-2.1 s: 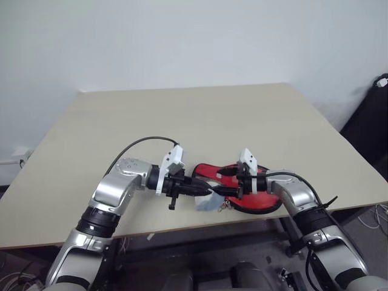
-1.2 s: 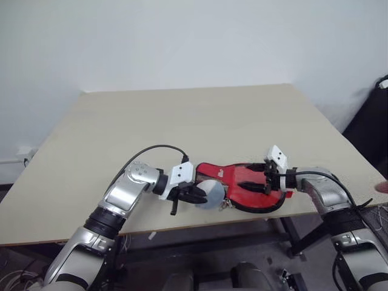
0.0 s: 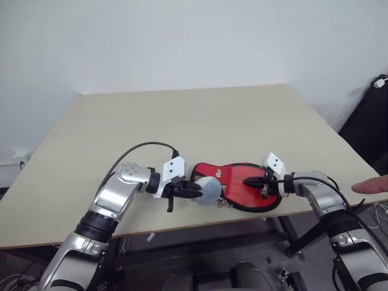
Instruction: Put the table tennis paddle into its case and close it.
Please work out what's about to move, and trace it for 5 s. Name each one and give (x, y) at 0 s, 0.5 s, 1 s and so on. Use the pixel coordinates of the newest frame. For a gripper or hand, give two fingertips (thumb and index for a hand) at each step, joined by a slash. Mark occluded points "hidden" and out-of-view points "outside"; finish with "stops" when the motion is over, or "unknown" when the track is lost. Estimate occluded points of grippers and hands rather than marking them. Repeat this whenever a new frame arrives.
blue plush zipper charm: (207, 190) (213, 184) (223, 183) (224, 183) (224, 183) (224, 183) (223, 183) (214, 191) (201, 197) (192, 198) (189, 198)
red paddle case: (238, 187) (238, 187) (238, 187) (238, 187) (238, 187) (238, 187) (238, 187) (236, 187) (233, 187) (227, 187) (223, 187)
left gripper: (203, 194)/(202, 188) (206, 195)/(204, 176) (218, 195)/(214, 178) (219, 195)/(216, 177) (226, 190)/(221, 169) (227, 193)/(224, 177) (222, 190)/(220, 183) (213, 198)/(211, 191) (200, 206)/(199, 199) (192, 207)/(190, 200) (188, 206)/(187, 199)
human hand: (368, 192)/(351, 187) (368, 204)/(353, 198) (371, 206)/(357, 201) (375, 214)/(361, 209) outside outside outside outside outside outside outside

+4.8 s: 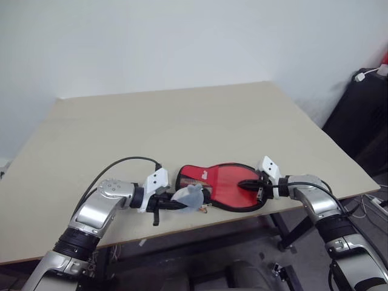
blue plush zipper charm: (188, 198) (190, 196) (190, 196) (190, 196) (186, 195) (180, 194) (175, 193) (165, 190) (154, 185) (144, 180) (143, 178)
red paddle case: (224, 187) (223, 187) (222, 186) (221, 186) (220, 186) (219, 186) (218, 186) (217, 186) (215, 185) (212, 184) (212, 184)
left gripper: (188, 207)/(187, 200) (189, 204)/(188, 198) (190, 203)/(189, 198) (191, 202)/(190, 197) (186, 202)/(185, 196) (181, 201)/(180, 195) (176, 201)/(175, 195) (165, 196)/(164, 190) (155, 190)/(153, 186) (145, 185)/(142, 181) (146, 186)/(141, 177)
right gripper: (237, 184)/(239, 182) (233, 182)/(235, 180) (230, 180)/(232, 178) (227, 178)/(229, 176) (226, 179)/(228, 177) (225, 179)/(226, 177) (223, 179)/(225, 177) stops

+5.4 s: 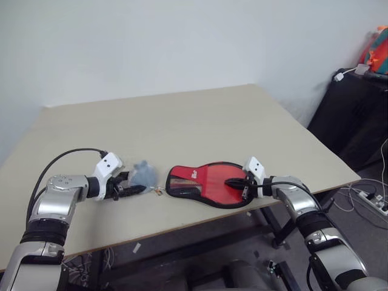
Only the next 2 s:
blue plush zipper charm: (143, 176) (149, 173) (152, 171) stops
red paddle case: (212, 184) (212, 184) (217, 184) (221, 184) (223, 185)
left gripper: (146, 187)/(139, 173) (147, 166)/(133, 154) (158, 142)/(142, 132) (161, 134)/(142, 126) (159, 130)/(137, 124)
right gripper: (224, 182)/(226, 180) (224, 182)/(226, 179) (229, 175)/(231, 173) (236, 148)/(238, 146) (242, 122)/(244, 120)

